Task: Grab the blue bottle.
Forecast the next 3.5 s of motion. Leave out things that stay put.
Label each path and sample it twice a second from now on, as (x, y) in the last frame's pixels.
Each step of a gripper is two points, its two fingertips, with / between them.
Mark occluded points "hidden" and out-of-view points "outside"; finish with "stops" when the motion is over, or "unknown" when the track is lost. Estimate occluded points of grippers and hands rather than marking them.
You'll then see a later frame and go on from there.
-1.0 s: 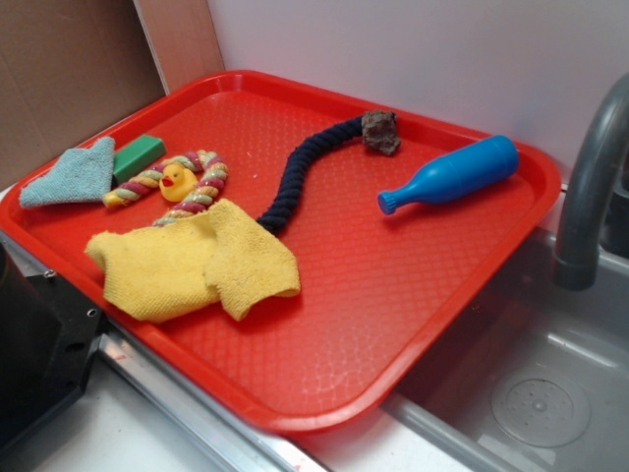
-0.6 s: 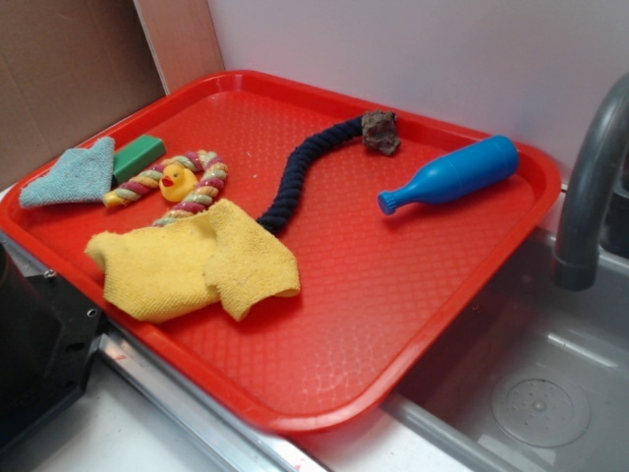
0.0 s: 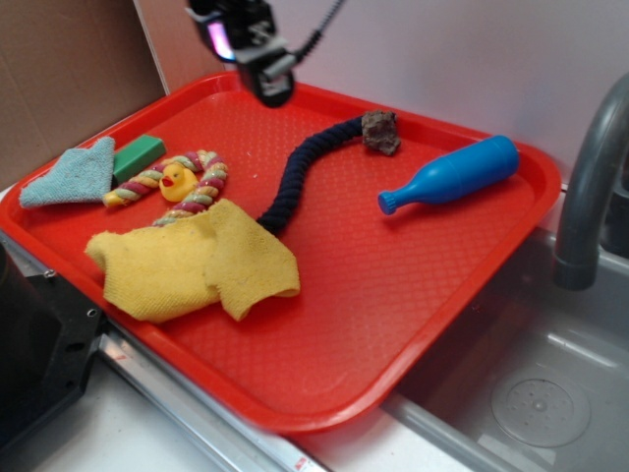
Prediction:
blue plastic bottle: (455, 174) (455, 174) (456, 175) (466, 184) (458, 185) (445, 173) (343, 94) (242, 16)
black robot gripper: (227, 63)/(274, 103) (364, 92)/(412, 142) (426, 162)/(472, 220) (440, 163)/(484, 218) (437, 174)/(475, 218) (423, 174)/(464, 223) (339, 95)/(380, 126) (256, 16)/(296, 28)

